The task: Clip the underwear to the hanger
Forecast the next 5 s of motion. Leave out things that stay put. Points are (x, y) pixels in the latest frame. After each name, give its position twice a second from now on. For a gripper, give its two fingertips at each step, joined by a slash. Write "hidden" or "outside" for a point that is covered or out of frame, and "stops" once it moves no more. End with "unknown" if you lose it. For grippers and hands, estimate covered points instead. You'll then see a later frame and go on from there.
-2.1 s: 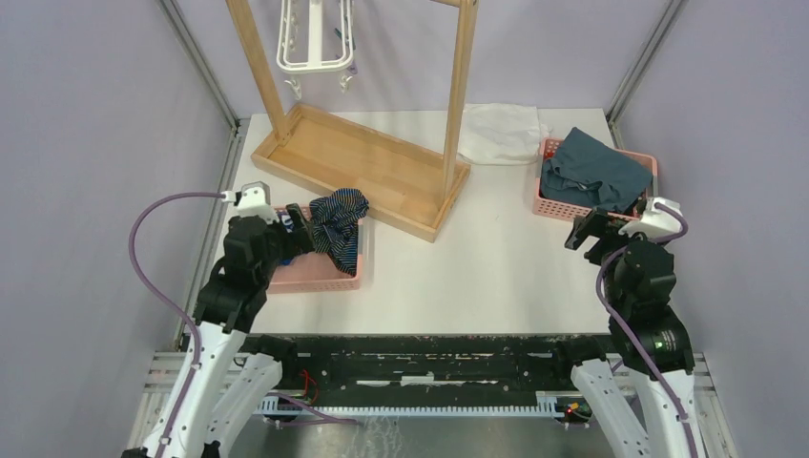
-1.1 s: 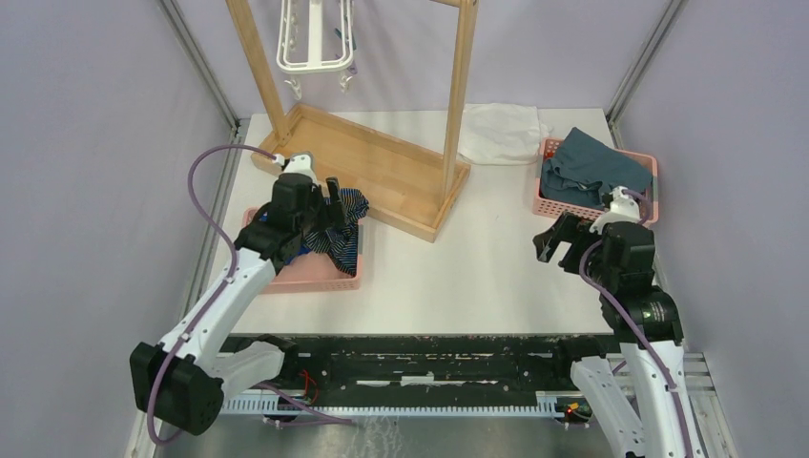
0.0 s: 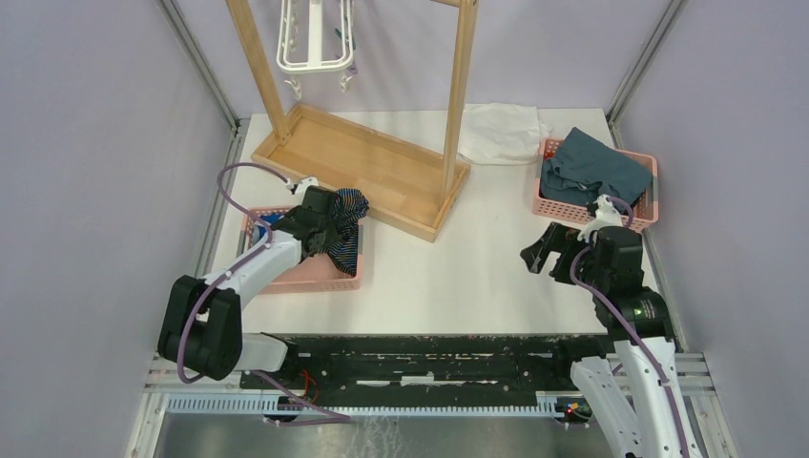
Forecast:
navy striped underwear: (335, 228) (312, 217) (316, 231) (358, 248) (429, 282) (470, 301) (470, 301) (470, 301) (470, 301) (463, 299) (446, 295)
pink plastic basket: (301, 248) (301, 248) (301, 248) (301, 248) (301, 248) (301, 248) (282, 247) (249, 244) stops
blue and white garment: (281, 239) (281, 239) (281, 239) (281, 239) (281, 239) (281, 239) (270, 237) (252, 233) stops
robot's left gripper: (325, 236)/(326, 236) (297, 196)/(297, 196) (296, 188)/(296, 188) (419, 230)/(419, 230) (437, 237)/(440, 238) (389, 233)/(416, 236) (336, 252)/(365, 248) (355, 245)/(384, 244) (384, 290)/(411, 293) (402, 298)/(404, 298) (379, 275)/(379, 275)
robot's right gripper: (523, 251)/(554, 259) (526, 249)/(558, 257) (528, 244)/(558, 254) (524, 248)/(554, 257) (537, 252)/(569, 263) (532, 253)/(564, 265) (529, 255)/(559, 267) (526, 256)/(557, 270) (536, 267)/(568, 287) (523, 285)/(551, 306) (516, 289)/(544, 307)

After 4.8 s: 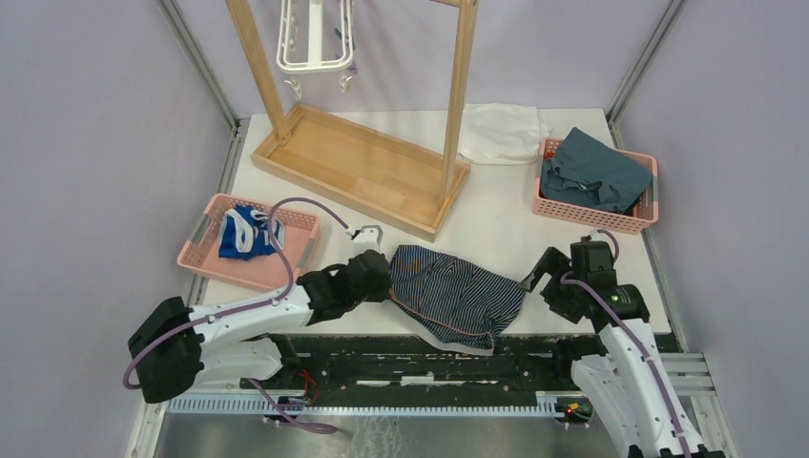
navy striped underwear: (454, 297) (433, 292) (431, 292) (428, 292) (424, 291) (419, 262) (438, 231) (438, 214) (430, 256) (429, 268) (426, 269)
robot's left gripper: (389, 283)/(389, 283) (370, 269)/(370, 269) (368, 273)/(368, 273) (365, 276)/(365, 276) (364, 277)/(364, 277) (358, 228)/(358, 228) (368, 189)/(368, 189) (372, 165)/(372, 165) (338, 305)/(364, 304) (346, 279)/(373, 275) (347, 293)/(371, 288)
robot's right gripper: (520, 286)/(548, 305) (491, 303)/(522, 315) (449, 327)/(478, 327) (440, 329)/(465, 332) (460, 330)/(461, 330) (481, 267)/(481, 267) (506, 212)/(506, 212) (504, 189)/(504, 189) (500, 304)/(524, 305) (482, 280)/(508, 282) (471, 284)/(495, 287)

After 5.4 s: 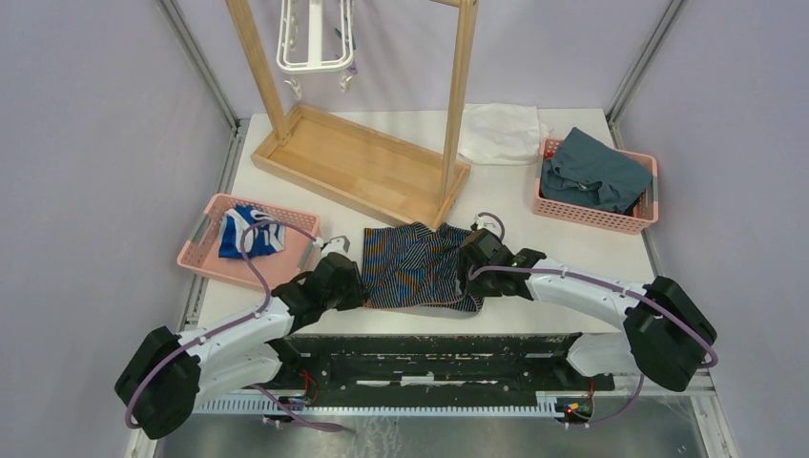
navy striped underwear: (423, 269) (429, 275) (439, 295) (446, 310) (446, 310) (446, 308) (443, 296) (441, 283) (440, 286) (429, 285) (419, 284)
robot's left gripper: (361, 295)/(368, 294) (379, 273)/(379, 273) (424, 231)/(441, 237) (360, 262)/(382, 261) (378, 321)/(401, 320) (394, 349)/(413, 350) (399, 339)/(399, 339) (368, 277)/(368, 277) (362, 268)/(362, 268) (359, 244)/(361, 245) (349, 224)/(376, 228)
robot's right gripper: (456, 289)/(477, 289) (458, 319)/(458, 319) (400, 351)/(421, 334) (438, 273)/(466, 262) (427, 263)/(450, 250) (427, 257)/(442, 249) (451, 243)/(451, 243) (483, 235)/(483, 235) (512, 267)/(512, 267) (493, 246)/(493, 246) (484, 229)/(504, 230)

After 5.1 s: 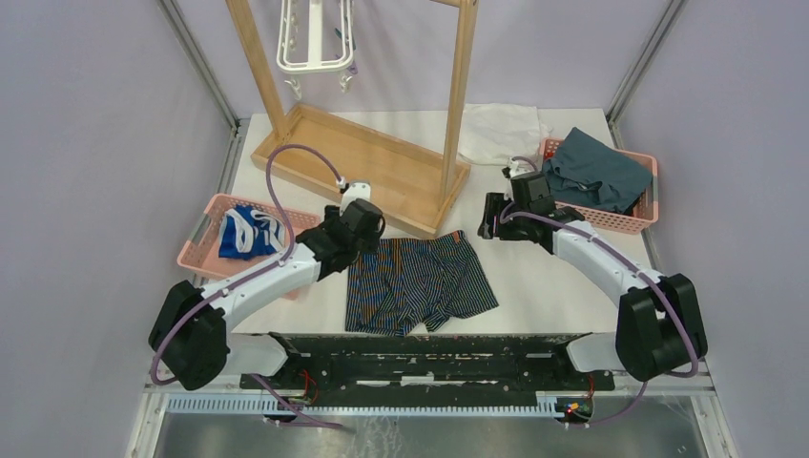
navy striped underwear: (416, 283) (416, 283) (416, 283) (416, 283) (416, 283) (415, 282) (414, 280) (410, 266) stops
robot's left gripper: (341, 236)/(368, 238) (340, 246)/(366, 245) (350, 247)/(370, 246) (349, 245)/(369, 245) (358, 244)/(360, 244) (361, 240)/(361, 240) (371, 237)/(371, 237) (368, 214)/(368, 214) (349, 226)/(349, 226) stops
robot's right gripper: (480, 231)/(500, 232) (459, 234)/(476, 233) (456, 235)/(472, 235) (456, 235)/(473, 235) (457, 236)/(473, 235) (455, 232)/(471, 231) (456, 235)/(473, 234) (465, 217)/(483, 215) (453, 232)/(468, 236) (441, 225)/(454, 230) (436, 228)/(446, 232)

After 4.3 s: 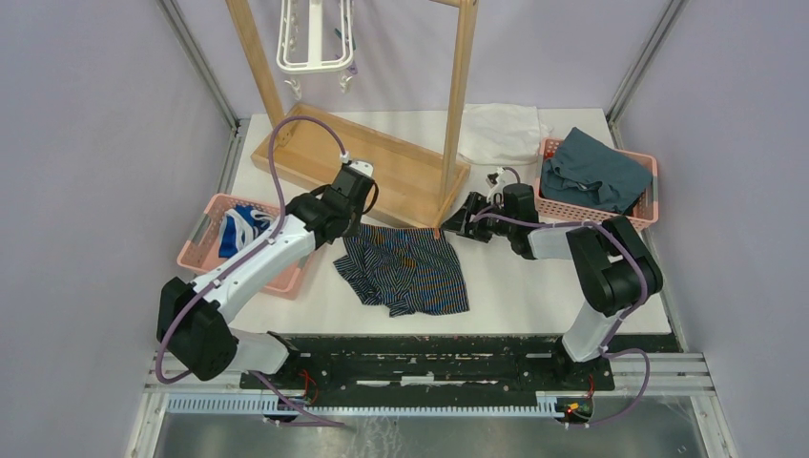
navy striped underwear: (406, 269) (406, 269) (406, 269) (414, 274) (425, 281) (431, 288) (433, 296) (436, 302) stops
robot's left gripper: (344, 224)/(344, 224) (344, 226)/(344, 226) (344, 227)/(344, 227) (345, 232)/(345, 232) (340, 236)/(340, 236) (333, 267)/(333, 267) (368, 286)/(368, 286) (380, 251)/(384, 251) (363, 238)/(389, 238) (370, 260)/(396, 262) (380, 253)/(393, 253)
robot's right gripper: (443, 226)/(456, 231) (437, 223)/(447, 227) (437, 229)/(440, 231) (451, 226)/(451, 226) (474, 247)/(474, 247) (504, 291)/(504, 291) (487, 284)/(487, 284) (489, 249)/(493, 249) (494, 229)/(515, 229) (485, 256)/(508, 257) (487, 260)/(503, 263)

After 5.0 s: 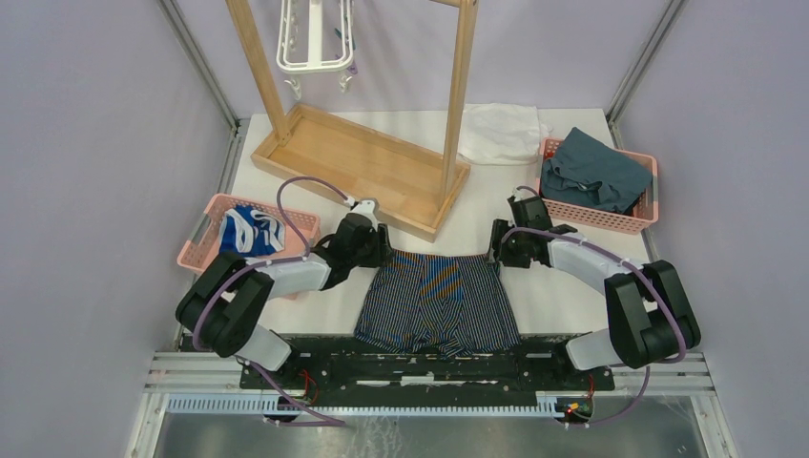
robot's left gripper: (378, 253)/(394, 253) (384, 258)/(387, 258) (381, 257)/(388, 258) (380, 257)/(387, 257) (383, 258)/(383, 258) (382, 250)/(382, 250) (379, 256)/(379, 256) (379, 255)/(379, 255) (377, 258)/(377, 258) stops
robot's right gripper: (486, 260)/(503, 262) (492, 264)/(504, 266) (488, 259)/(503, 263) (487, 253)/(504, 257) (490, 260)/(498, 263) (493, 238)/(493, 238) (502, 254)/(507, 255) (494, 243)/(509, 246) (487, 269)/(503, 273) (504, 291)/(504, 291) (509, 301)/(519, 306)

